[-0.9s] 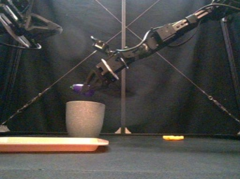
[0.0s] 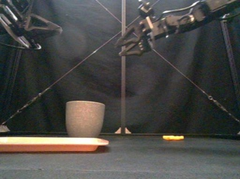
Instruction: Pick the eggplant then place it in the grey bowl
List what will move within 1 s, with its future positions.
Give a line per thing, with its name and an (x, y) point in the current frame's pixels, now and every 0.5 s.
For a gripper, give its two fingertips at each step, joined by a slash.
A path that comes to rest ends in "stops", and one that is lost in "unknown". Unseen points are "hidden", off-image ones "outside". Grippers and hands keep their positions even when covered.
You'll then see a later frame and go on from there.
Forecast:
right gripper: (120, 54)/(116, 46) (168, 18)/(169, 19) (190, 20)/(190, 22)

